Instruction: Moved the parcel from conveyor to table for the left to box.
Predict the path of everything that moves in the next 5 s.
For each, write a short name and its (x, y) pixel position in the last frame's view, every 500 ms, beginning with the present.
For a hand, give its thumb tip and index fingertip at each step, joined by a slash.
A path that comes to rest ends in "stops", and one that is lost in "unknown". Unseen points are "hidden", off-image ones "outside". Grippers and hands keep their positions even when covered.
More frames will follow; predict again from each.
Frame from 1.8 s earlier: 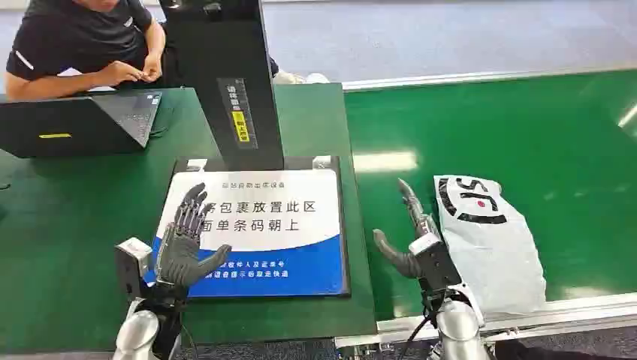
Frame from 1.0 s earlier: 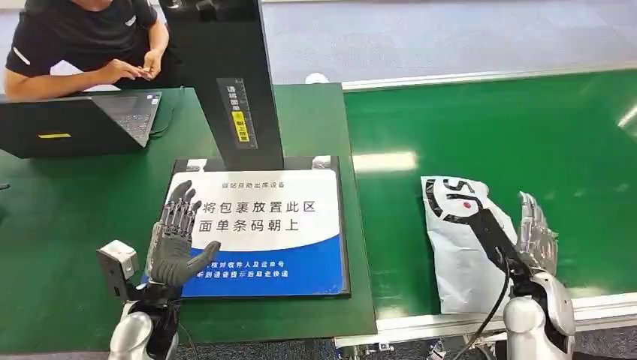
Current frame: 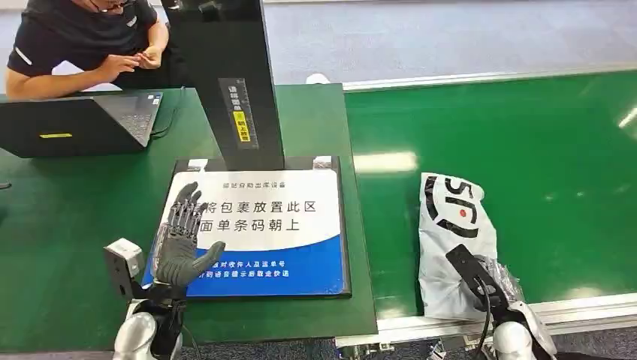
white SF mailer bag: (459, 248) (451, 259) (499, 199) (512, 173) (362, 234) (298, 238) (297, 230) (299, 237) stops
left robot hand: (222, 244)/(199, 192) (222, 245)/(200, 194) (222, 248)/(199, 196) (224, 243)/(201, 190) (221, 233)/(202, 189) (225, 230)/(204, 184) (233, 229)/(209, 180) (235, 231)/(212, 182) (233, 235)/(204, 181) (255, 249)/(228, 185) (309, 269)/(294, 192)
right robot hand: (466, 277)/(478, 259) (468, 281)/(482, 267) (514, 239)/(527, 231) (525, 230)/(541, 221) (388, 241)/(391, 226) (330, 230)/(326, 214) (320, 228)/(322, 183) (324, 244)/(334, 170) (396, 241)/(436, 157) (422, 246)/(466, 178) (412, 253)/(450, 196)
human hand on the left: (132, 63)/(141, 59) (127, 61)/(137, 54) (126, 60)/(136, 53) (129, 59)/(139, 53) (131, 60)/(139, 57) (133, 64)/(141, 63) (135, 69)/(144, 70) (136, 75)/(144, 79) (136, 80)/(145, 86) stops
human hand on the right: (142, 55)/(138, 60) (148, 62)/(141, 66) (145, 65)/(151, 78) (139, 49)/(139, 58) (137, 50)/(139, 58) (149, 61)/(152, 69) (162, 72)/(166, 80) (148, 76)/(148, 83) (167, 85)/(167, 91) outside outside

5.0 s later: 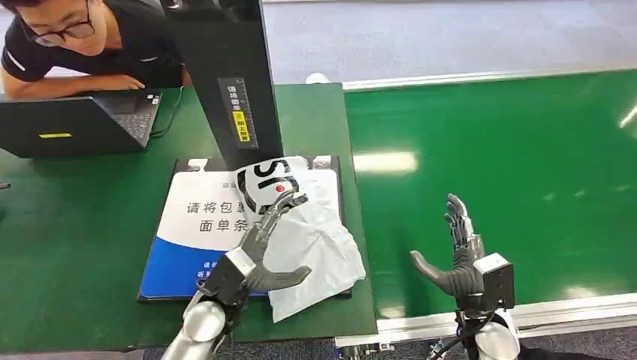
white SF mailer bag: (299, 237) (292, 233) (286, 239) (274, 243) (247, 239) (230, 238) (151, 247) (117, 258) (117, 258) (116, 256) (113, 253)
left robot hand: (309, 269)/(294, 192) (317, 267)/(299, 197) (303, 251)/(294, 212) (283, 236)/(281, 222) (257, 229)/(252, 217) (240, 227)/(235, 215) (152, 231)/(139, 219) (74, 255)/(4, 209) outside outside outside
right robot hand: (412, 253)/(450, 196) (409, 253)/(445, 197) (409, 254)/(444, 199) (408, 256)/(444, 201) (410, 260)/(445, 205) (410, 263)/(446, 209) (414, 267)/(450, 214) (417, 268)/(455, 216) stops

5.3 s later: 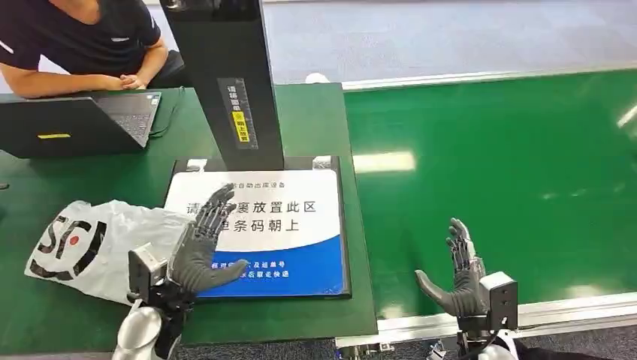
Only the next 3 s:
white SF mailer bag: (111, 251) (111, 251) (110, 251) (110, 251) (110, 251) (89, 250) (71, 251)
white mailer bag with red print: hidden hidden hidden (635, 158) (632, 165) (630, 172) (627, 180)
left robot hand: (246, 263)/(232, 186) (224, 251)/(203, 189) (202, 239)/(175, 192) (194, 235)/(165, 196) (245, 263)/(226, 202) (224, 249)/(188, 204) (163, 240)/(112, 198)
human hand on the right: (123, 76)/(122, 82) (123, 76)/(122, 82) (123, 76)/(122, 82) (123, 76)/(122, 82) (123, 76)/(122, 82) (123, 74)/(122, 80) (111, 66)/(106, 72)

